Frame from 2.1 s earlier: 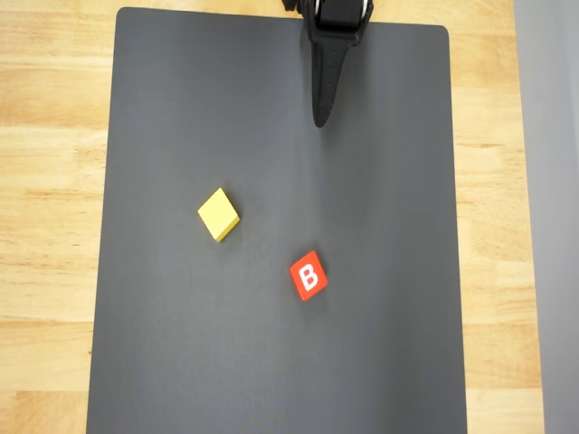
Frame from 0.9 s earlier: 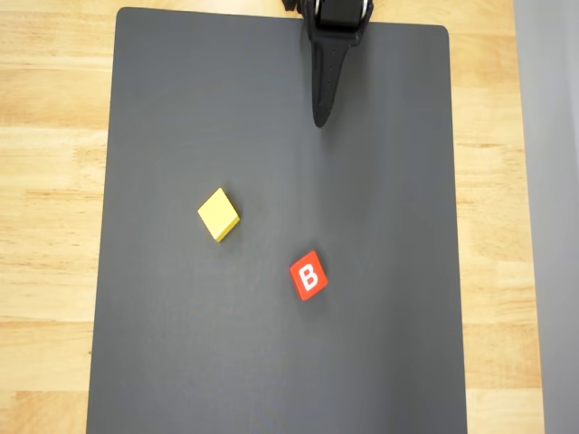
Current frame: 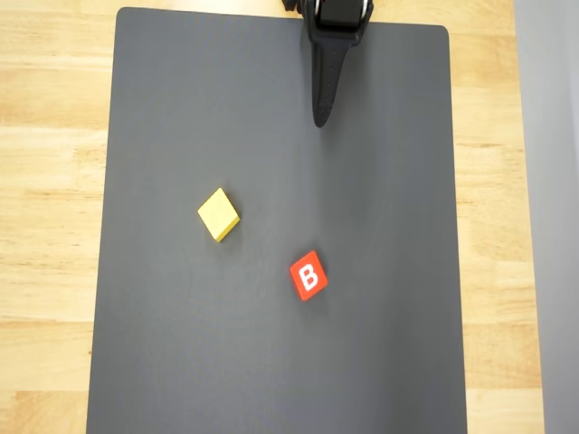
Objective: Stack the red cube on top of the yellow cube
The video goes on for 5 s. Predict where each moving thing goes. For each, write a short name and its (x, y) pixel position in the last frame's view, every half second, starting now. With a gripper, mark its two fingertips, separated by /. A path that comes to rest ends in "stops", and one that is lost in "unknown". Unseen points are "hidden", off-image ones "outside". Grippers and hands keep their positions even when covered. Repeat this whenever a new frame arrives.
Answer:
black robot gripper: (319, 127)/(320, 124) (319, 127)/(320, 124) (319, 127)/(320, 124) (319, 127)/(320, 124) (319, 127)/(320, 124) (320, 128)/(320, 124) (325, 134)/(322, 125) (336, 150)/(328, 134) (323, 198)/(320, 170) (310, 247)/(311, 206) (300, 288)/(306, 237)

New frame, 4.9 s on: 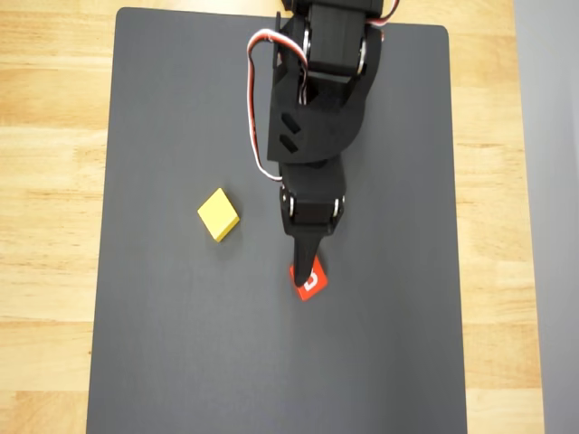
red cube with white letter B: (308, 276) (308, 276) (308, 276) (306, 273) (304, 271) (302, 270) (298, 267) (273, 250) (243, 229) (210, 210) (201, 213)
black robot gripper: (299, 286)/(305, 235) (303, 298)/(308, 246) (313, 305)/(316, 252) (313, 299)/(315, 254) (313, 293)/(314, 255) (312, 292)/(312, 255) (307, 290)/(308, 251) (278, 270)/(282, 233) (244, 246)/(251, 212) (207, 224)/(217, 192) (196, 226)/(208, 194)

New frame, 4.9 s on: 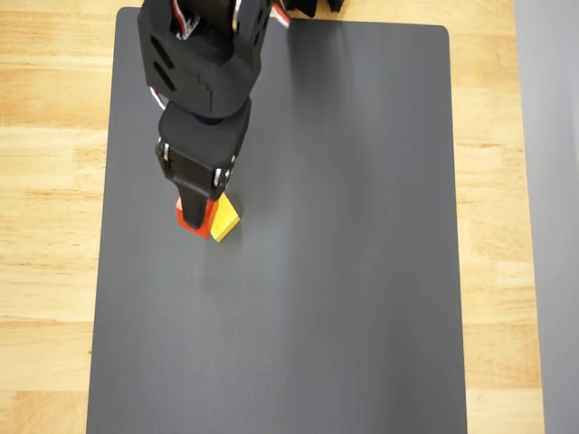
red cube with white letter B: (197, 213) (215, 212) (215, 211) (215, 208) stops
black robot gripper: (193, 226)/(204, 194) (211, 228)/(221, 194) (211, 228)/(221, 194) (209, 251)/(224, 193) (257, 245)/(267, 201) (315, 213)/(317, 199) (323, 170)/(324, 162) (326, 142)/(326, 138) (327, 124)/(327, 121) (326, 116)/(325, 114) (322, 118)/(322, 114)

